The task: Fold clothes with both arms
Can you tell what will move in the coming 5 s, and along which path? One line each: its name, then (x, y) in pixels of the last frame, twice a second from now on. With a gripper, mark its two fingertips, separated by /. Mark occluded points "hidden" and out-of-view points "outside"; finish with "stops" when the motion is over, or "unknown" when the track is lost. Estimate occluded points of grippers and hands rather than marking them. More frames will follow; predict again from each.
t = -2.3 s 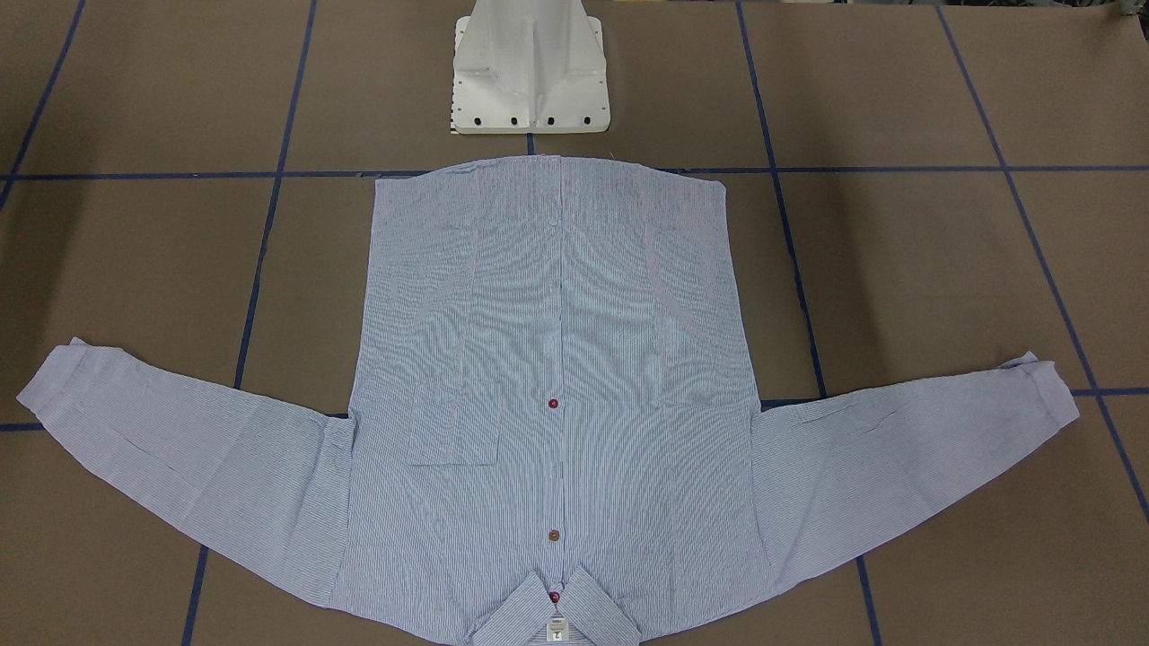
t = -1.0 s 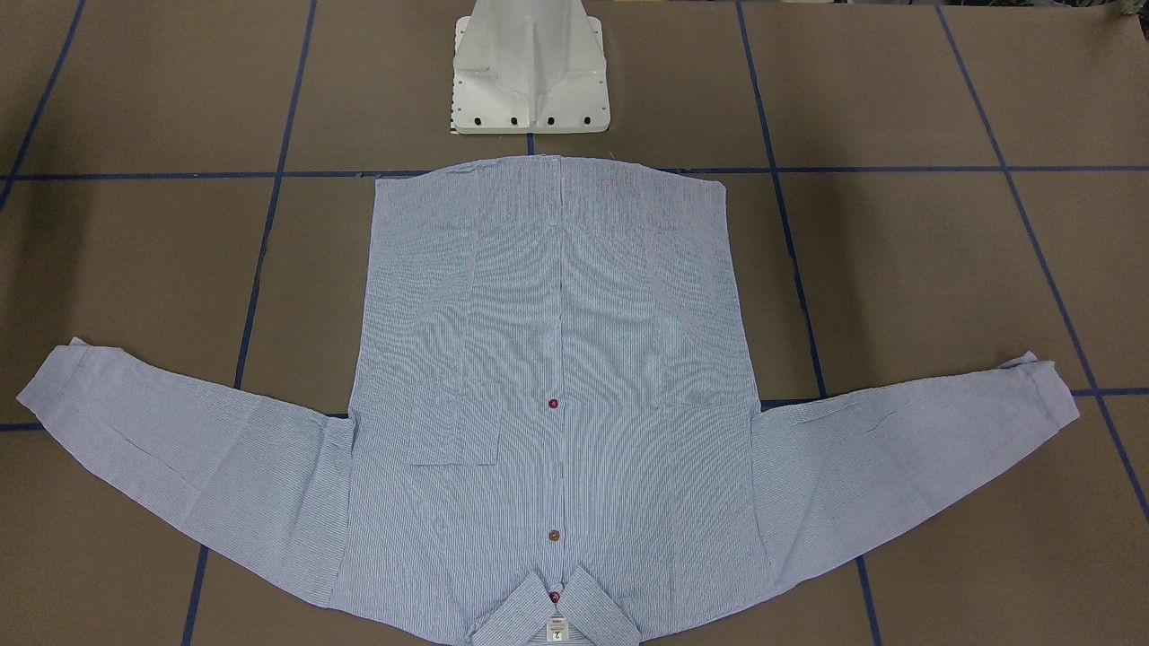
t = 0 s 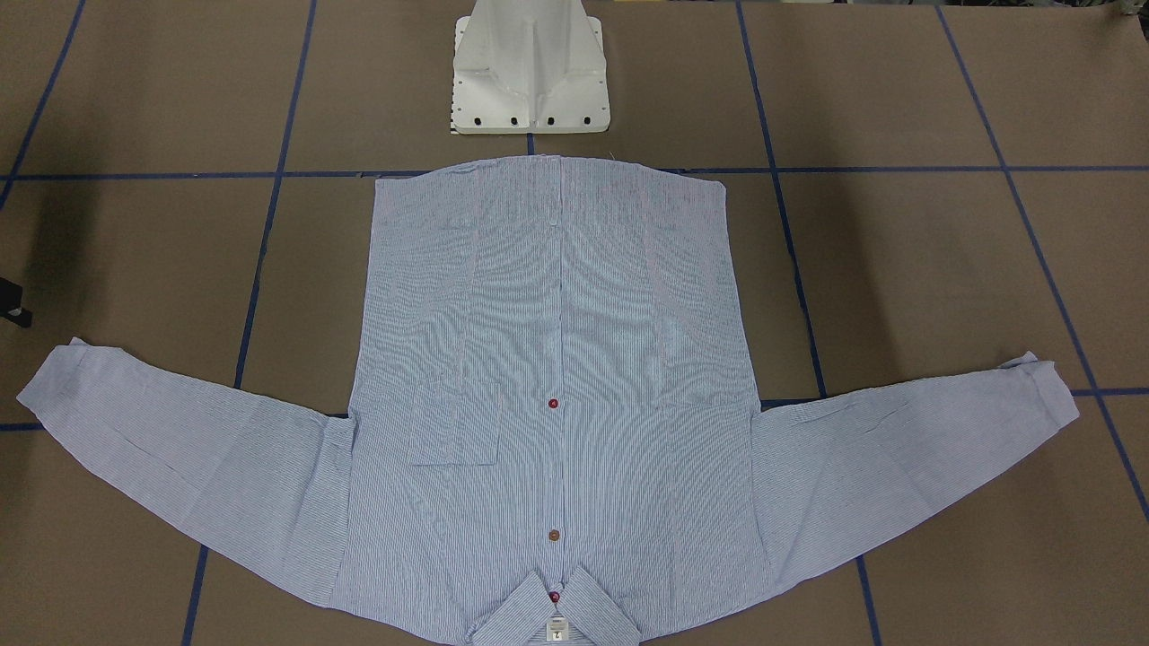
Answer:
light blue striped shirt: (553, 411) (553, 411) (553, 411) (553, 411) (551, 410) (550, 409) (550, 408) (551, 408) (565, 406) (582, 405) (595, 404)
robot's right gripper: (23, 322)/outside (84, 345)/(17, 360) (96, 359)/(29, 373) (94, 358)/(33, 370) (91, 358)/(40, 368) (85, 363)/(59, 368) (79, 363)/(63, 365) (83, 363)/(77, 364) (102, 337)/(97, 338) (169, 304)/(163, 307) (378, 307)/(371, 311)

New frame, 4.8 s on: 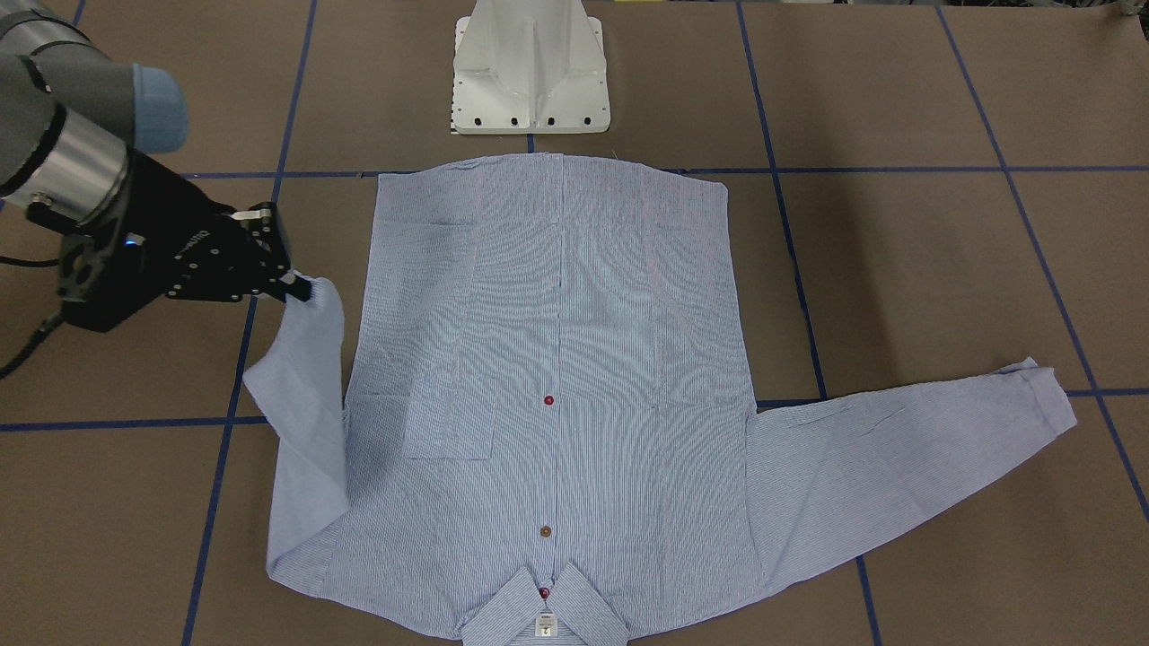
robot's left gripper: outside outside outside outside outside outside outside outside/(1136, 315) (1136, 366)/(1075, 363) (1095, 391)/(1036, 392) (1094, 395)/(1037, 398)
robot's right gripper: (297, 293)/(291, 297) (460, 347)/(454, 350) (514, 355)/(508, 358) (548, 333)/(542, 335) (589, 323)/(560, 339) (608, 313)/(544, 343) (571, 324)/(503, 348) (483, 306)/(412, 325) (406, 295)/(331, 315) (372, 282)/(295, 304) (371, 281)/(294, 303)

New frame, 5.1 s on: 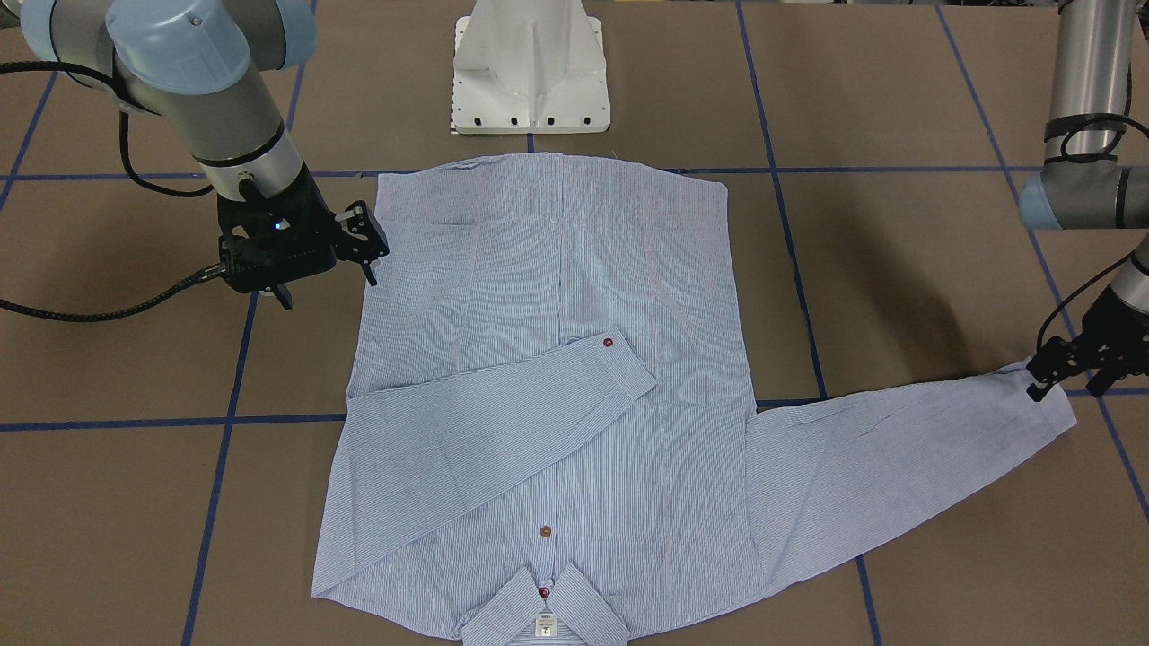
light blue striped shirt: (605, 404) (605, 404) (605, 404) (605, 404) (605, 404) (601, 404) (593, 404) (584, 403) (563, 400) (550, 398) (548, 398)
robot's left gripper: (1090, 395)/(1034, 398) (1063, 392)/(1007, 394) (1059, 387)/(1005, 389) (1060, 386)/(1008, 388) (1034, 389)/(1021, 389) (1021, 383)/(1020, 383) (975, 377)/(973, 377) (885, 371)/(883, 371) (774, 320)/(773, 320) (660, 335)/(659, 335) (566, 318)/(565, 318)
robot's right gripper: (371, 281)/(294, 303) (369, 282)/(292, 304) (369, 281)/(292, 303) (369, 281)/(292, 303) (366, 282)/(289, 304) (362, 284)/(285, 304) (328, 278)/(251, 295) (276, 264)/(199, 277) stops

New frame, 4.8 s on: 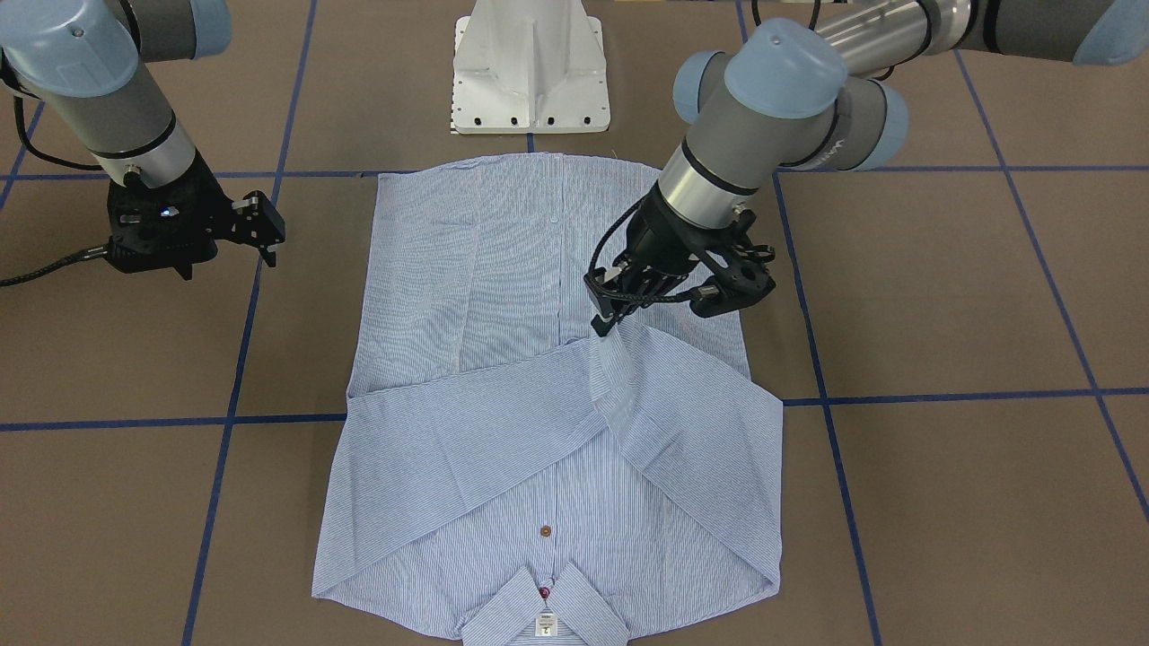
robot's left gripper: (601, 331)/(600, 332) (517, 312)/(515, 313) (504, 320)/(485, 322) (525, 306)/(469, 303) (592, 281)/(538, 275) (656, 258)/(602, 251) (682, 251)/(632, 241) (688, 250)/(639, 241) (686, 244)/(637, 234) (683, 238)/(633, 226) (678, 233)/(629, 221)
robot's right gripper: (271, 263)/(194, 275) (274, 262)/(197, 275) (275, 263)/(199, 275) (279, 261)/(204, 273) (304, 251)/(233, 262) (360, 226)/(298, 237) (421, 196)/(363, 207) (426, 181)/(371, 191) (414, 178)/(360, 186) stops

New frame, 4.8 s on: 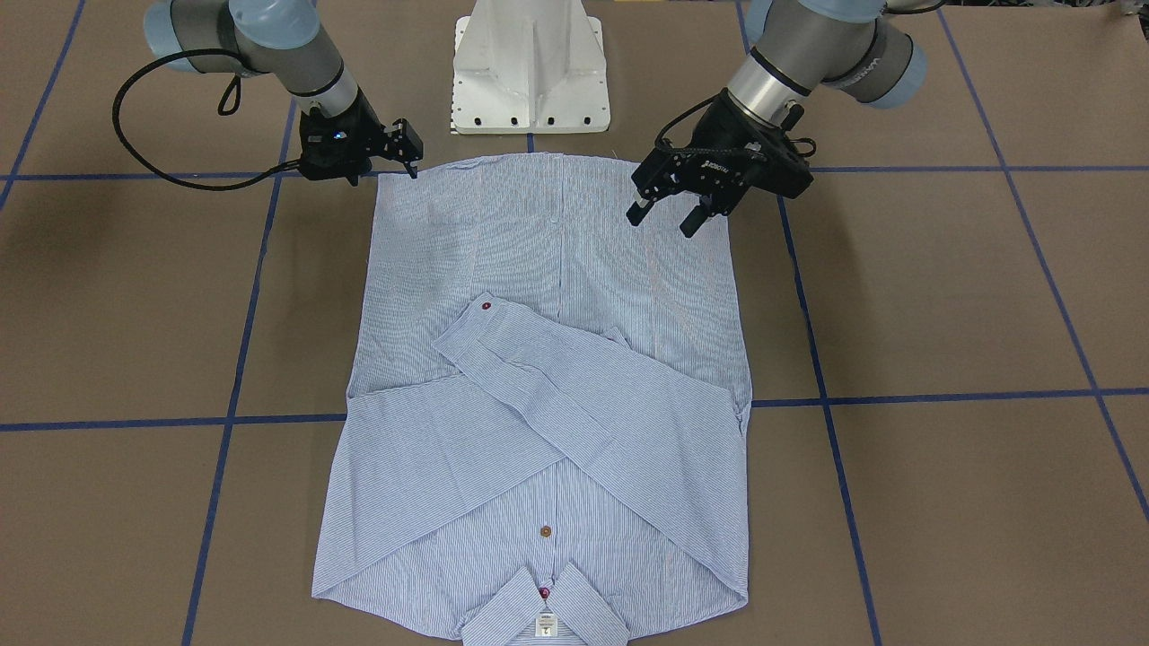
robot's left gripper: (680, 235)/(630, 222) (677, 232)/(628, 218) (677, 230)/(627, 216) (677, 230)/(628, 216) (678, 230)/(628, 216) (677, 228)/(627, 215) (677, 224)/(627, 211) (697, 212)/(649, 209) (717, 181)/(672, 185) (728, 180)/(684, 189) (734, 187)/(691, 197)
robot's right gripper: (412, 176)/(358, 183) (413, 171)/(360, 177) (410, 173)/(364, 177) (405, 177)/(368, 180) (400, 180)/(372, 182) (388, 184)/(382, 184) (387, 182)/(386, 182) (390, 174)/(390, 175) stops

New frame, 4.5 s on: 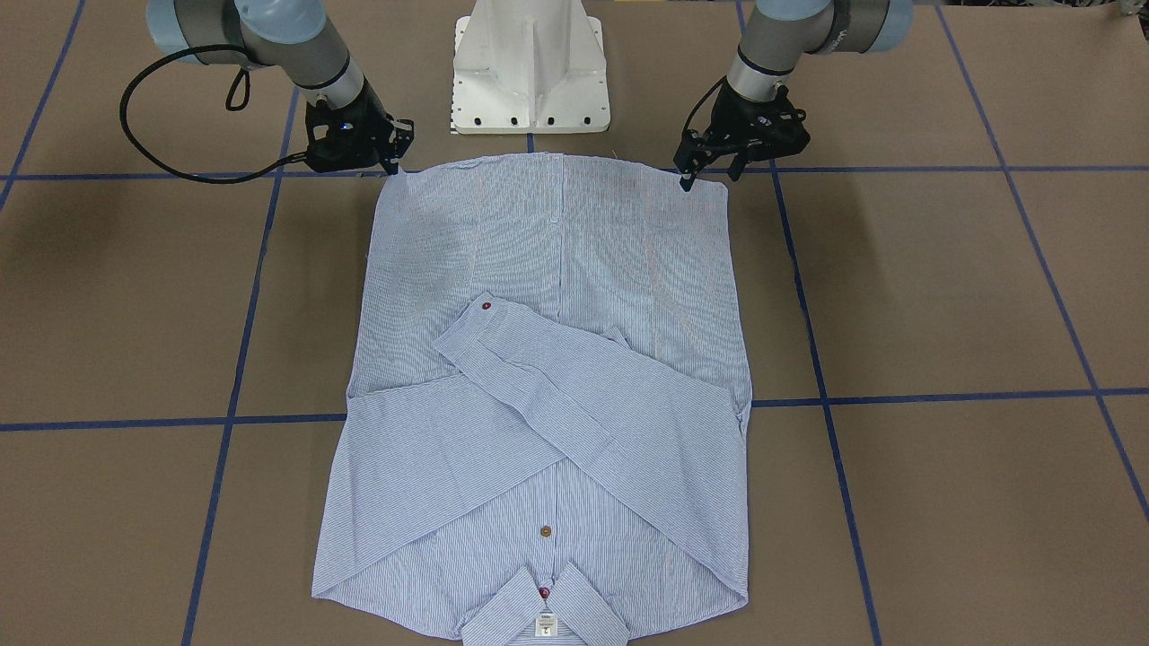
light blue striped shirt: (542, 398) (542, 398) (542, 398) (542, 398) (542, 398) (542, 397) (543, 395) (544, 392) (543, 375) (542, 356) (541, 343)
robot's left gripper: (729, 181)/(685, 190) (734, 187)/(692, 198) (733, 190)/(695, 199) (732, 192)/(699, 200) (730, 192)/(701, 200) (715, 196)/(707, 198) (709, 192)/(708, 192) (709, 156)/(708, 156) (688, 113)/(687, 113) (691, 118)/(690, 118) (707, 144)/(706, 144)
robot's right gripper: (394, 172)/(394, 172) (394, 171)/(394, 171) (394, 171)/(394, 171) (394, 172)/(393, 172) (393, 172)/(393, 172) (393, 172)/(393, 172) (392, 171)/(391, 171) (380, 149)/(379, 149) (380, 101)/(380, 101) (368, 117)/(368, 117) (361, 153)/(361, 153)

